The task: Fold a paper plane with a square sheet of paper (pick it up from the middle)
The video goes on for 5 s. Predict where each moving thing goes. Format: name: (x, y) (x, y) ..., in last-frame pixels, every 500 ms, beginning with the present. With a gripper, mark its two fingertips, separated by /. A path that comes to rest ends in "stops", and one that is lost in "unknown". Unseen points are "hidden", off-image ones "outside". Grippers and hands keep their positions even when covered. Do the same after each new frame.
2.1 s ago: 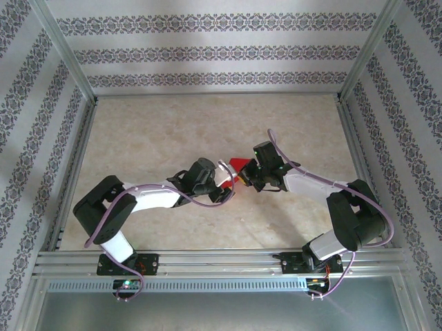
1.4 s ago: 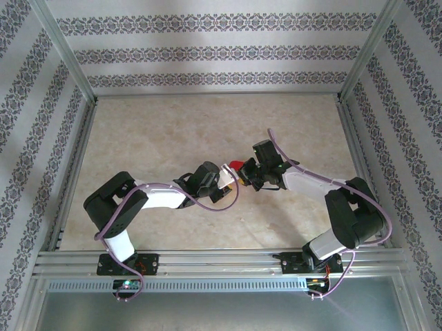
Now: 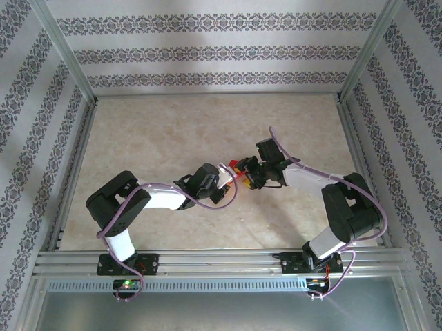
red paper plane: (233, 174) (231, 175) (229, 176) (227, 175) (224, 173) stops
robot's right gripper: (237, 170)/(243, 181) (250, 158)/(260, 171) (247, 166)/(257, 174) (242, 169)/(249, 175) (233, 171)/(238, 174) (225, 169)/(228, 172) (222, 169)/(225, 172) (220, 170)/(224, 173) (218, 169)/(221, 172) (223, 168)/(226, 170) (223, 175)/(225, 176)

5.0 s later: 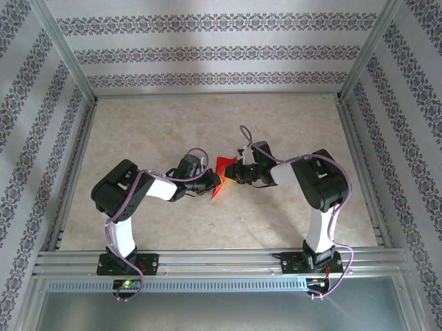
robot's left gripper: (221, 182)/(221, 182) (221, 182)/(221, 182) (221, 182)/(221, 182) (219, 184)/(221, 182) (217, 187)/(218, 186) (216, 188)/(219, 186) (215, 192)/(216, 191) (212, 194)/(214, 193) (212, 196)/(214, 196) (214, 179)/(217, 178) (220, 185)/(221, 185)

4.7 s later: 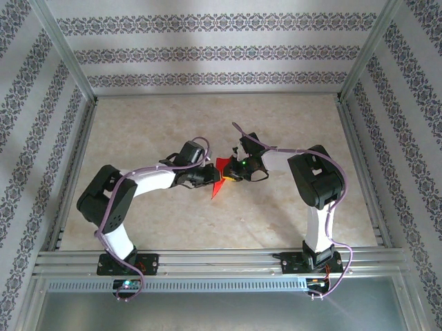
robot's left gripper: (219, 180)/(220, 179) (218, 187)/(219, 187) (217, 189)/(218, 189) stops

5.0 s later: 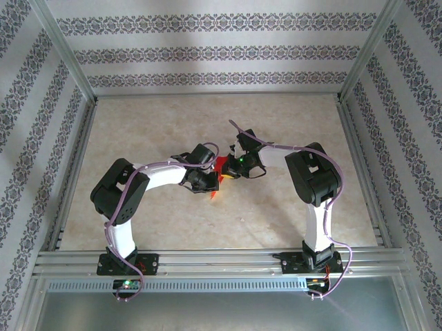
robot's left gripper: (216, 190)/(217, 190) (214, 194)/(215, 194) (213, 195)/(213, 195) (211, 198)/(211, 198) (215, 189)/(216, 189) (217, 192)/(217, 192) (215, 196)/(215, 196) (213, 192)/(213, 192) (218, 184)/(218, 184) (215, 189)/(215, 189) (215, 189)/(215, 189)
robot's right gripper: (223, 176)/(224, 176) (223, 176)/(224, 176) (223, 176)/(224, 177) (223, 176)/(224, 177) (223, 176)/(224, 177) (223, 176)/(223, 177) (223, 176)/(223, 177) (223, 176)/(223, 177) (223, 176)/(223, 177) (222, 174)/(223, 174) (220, 165)/(220, 165)

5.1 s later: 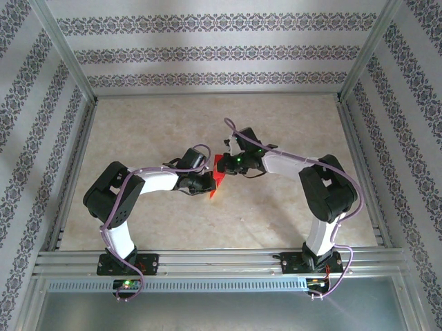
robot's left gripper: (215, 189)/(215, 189) (215, 189)/(215, 189) (215, 189)/(215, 189) (214, 189)/(214, 189) (214, 189)/(214, 189) (214, 191)/(214, 191) (214, 193)/(214, 193) (212, 194)/(213, 194) (176, 172)/(195, 168) (151, 182)/(172, 174) (153, 182)/(174, 173)
robot's right gripper: (218, 169)/(218, 169) (219, 178)/(219, 178) (218, 182)/(218, 182) (221, 176)/(221, 176) (226, 168)/(226, 168) (227, 167)/(227, 167) (235, 156)/(235, 156) (240, 149)/(240, 149) (226, 170)/(235, 171) (214, 170)/(226, 169) (221, 174)/(230, 174)

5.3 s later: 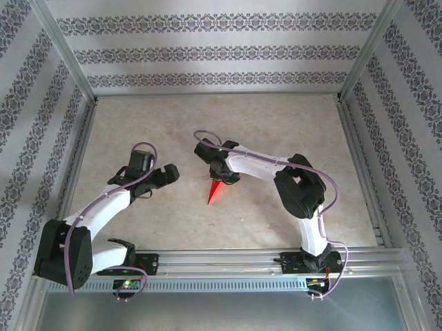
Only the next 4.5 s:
red paper plane: (219, 177) (215, 167) (204, 167) (202, 172) (206, 173) (206, 173) (206, 172) (205, 172) (206, 173) (209, 173)
robot's left gripper: (154, 182)/(175, 174) (155, 182)/(175, 174) (157, 179)/(176, 171) (178, 177)/(193, 169) (193, 173)/(201, 169) (198, 175)/(200, 174) (194, 177)/(194, 177) (192, 176)/(192, 176) (188, 177)/(193, 174) (197, 172)/(205, 169)
robot's right gripper: (223, 176)/(230, 177) (228, 173)/(228, 173) (206, 159)/(207, 159) (212, 170)/(212, 170) (214, 172)/(214, 173) (214, 173)/(214, 173) (217, 174)/(217, 174) stops

